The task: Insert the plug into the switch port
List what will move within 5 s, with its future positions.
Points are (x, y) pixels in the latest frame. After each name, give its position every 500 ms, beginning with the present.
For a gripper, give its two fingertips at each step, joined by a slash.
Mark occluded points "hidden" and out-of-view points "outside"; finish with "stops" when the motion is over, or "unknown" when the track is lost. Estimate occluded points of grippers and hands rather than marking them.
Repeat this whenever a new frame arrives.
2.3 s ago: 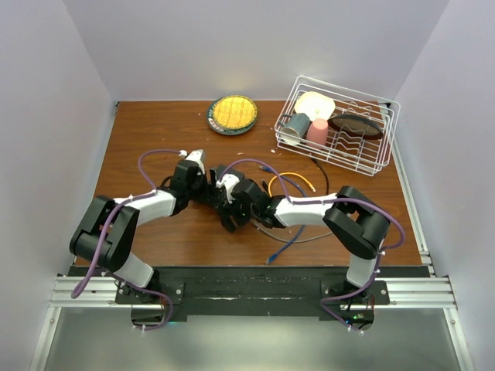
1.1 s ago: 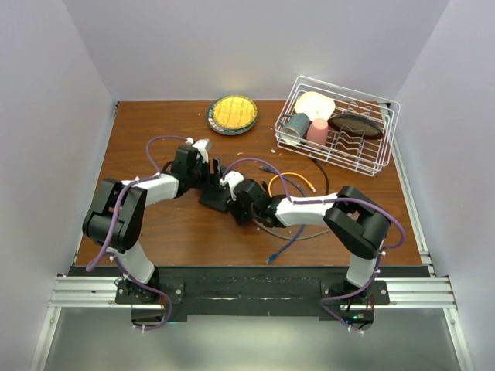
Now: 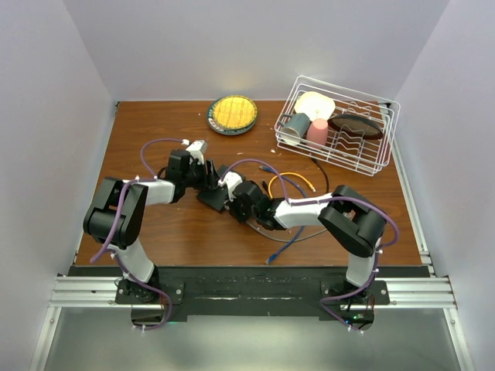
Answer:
black ethernet cable: (302, 195) (302, 195) (302, 195) (302, 195) (302, 195) (302, 195) (302, 195) (302, 195) (302, 195) (301, 197) (292, 200)
robot's left gripper: (213, 183)/(223, 183) (211, 183)/(221, 184) (209, 183)/(220, 184) (207, 182)/(220, 181) (202, 184)/(220, 183) (192, 190)/(212, 188) (195, 188)/(215, 188) (197, 191)/(216, 191) (196, 191)/(216, 190) (199, 183)/(218, 184) (218, 182)/(231, 183)
robot's right gripper: (231, 210)/(231, 210) (228, 209)/(229, 209) (227, 209)/(228, 209) (226, 209)/(226, 209) (215, 211)/(227, 202) (231, 200)/(250, 189) (252, 183)/(266, 178) (256, 184)/(264, 181) (262, 191)/(270, 188) (264, 193)/(264, 193) (253, 197)/(253, 197)

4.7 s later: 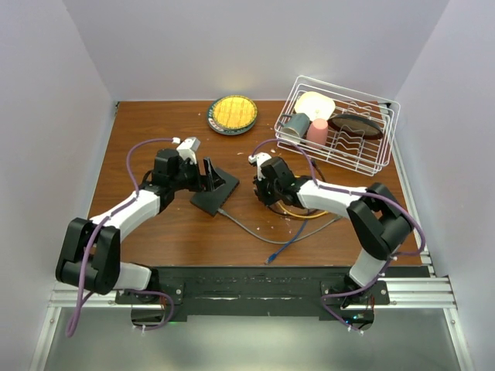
black ethernet cable: (299, 199) (286, 200) (285, 201) (285, 202) (284, 202) (281, 201) (279, 201) stops
blue ethernet cable: (292, 212) (292, 212) (288, 210) (287, 210) (287, 210) (283, 209) stops
yellow ethernet cable: (296, 197) (292, 197) (286, 195) (284, 195) (284, 195) (281, 195) (279, 195) stops
robot's left gripper: (207, 180)/(224, 181) (229, 183)/(240, 185) (236, 185)/(244, 187) (241, 185)/(243, 185) (243, 187)/(244, 188) (237, 186)/(238, 186) (230, 186)/(231, 186) (230, 185)/(231, 185) (231, 185)/(231, 184) (231, 184)/(231, 184) (202, 173)/(220, 171)
robot's right gripper: (260, 198)/(260, 198) (250, 200)/(250, 200) (245, 198)/(245, 198) (244, 199)/(245, 199) (244, 198)/(244, 198) (241, 197)/(254, 188) (229, 200)/(242, 189) (232, 200)/(240, 194) (234, 198)/(238, 195) (233, 196)/(233, 196) (240, 200)/(240, 200)

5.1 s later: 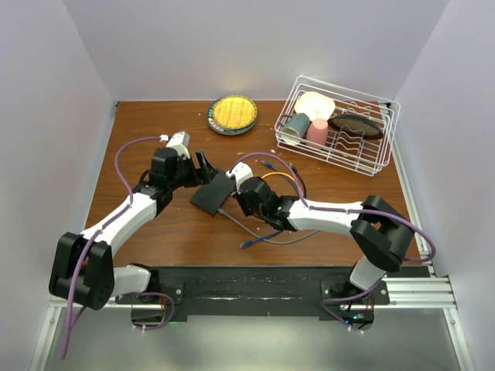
robot's left gripper: (198, 174)/(216, 172) (185, 177)/(206, 174) (190, 179)/(210, 177) (193, 180)/(212, 178) (195, 182)/(214, 181) (198, 184)/(216, 183) (200, 183)/(217, 183) stops
robot's right gripper: (241, 200)/(241, 200) (240, 204)/(240, 204) (236, 211)/(236, 211) (235, 214)/(235, 214) (235, 215)/(235, 215) (236, 213)/(236, 213) (236, 213)/(236, 213) (235, 212)/(235, 212) (234, 211)/(234, 211) (231, 206)/(231, 206) (234, 210)/(234, 210)

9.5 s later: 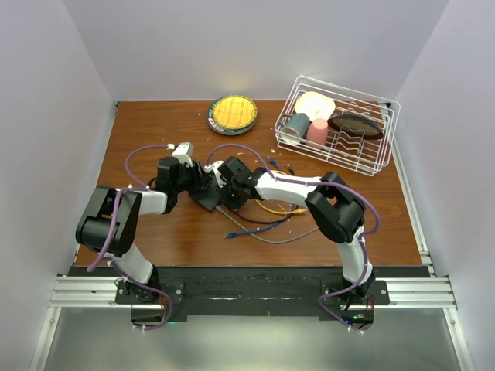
robot's left gripper: (206, 181)/(213, 181) (205, 183)/(214, 183) (202, 186)/(216, 185) (199, 191)/(214, 189) (196, 190)/(212, 188) (201, 189)/(216, 188) (202, 190)/(217, 189) (202, 191)/(217, 190) (202, 191)/(217, 190) (205, 186)/(219, 186) (205, 186)/(220, 186)
robot's right gripper: (228, 206)/(228, 206) (228, 207)/(228, 207) (226, 211)/(228, 208) (217, 204)/(229, 191) (234, 186)/(253, 175) (250, 179)/(270, 172) (257, 162)/(276, 157) (273, 161)/(275, 160) (273, 162)/(273, 162) (261, 159)/(270, 155) (265, 164)/(275, 161)

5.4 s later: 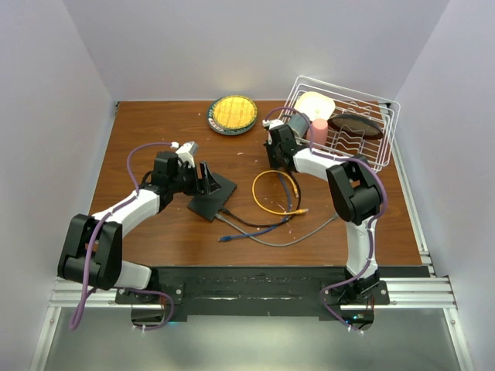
blue ethernet cable: (271, 208) (270, 204) (282, 198) (307, 191) (332, 180) (343, 171) (314, 196) (291, 211) (282, 202) (277, 213) (275, 215)
yellow ethernet cable: (276, 194) (268, 190) (270, 195) (271, 199) (271, 201) (271, 198) (266, 198) stops
robot's left gripper: (205, 186)/(219, 186) (205, 186)/(219, 186) (205, 186)/(220, 186) (206, 186)/(220, 186) (206, 186)/(220, 186) (205, 187)/(219, 187) (206, 187)/(220, 187) (214, 180)/(226, 183) (216, 169)/(227, 175) (223, 162)/(230, 168) (236, 164)/(241, 168)
robot's right gripper: (272, 161)/(272, 161) (269, 142)/(269, 142) (291, 134)/(291, 134) (349, 112)/(349, 112) (380, 112)/(381, 112) (387, 108)/(387, 108) (345, 129)/(345, 129) (303, 157)/(303, 157) (273, 146)/(273, 146) (254, 176)/(254, 176) (250, 179)/(250, 179)

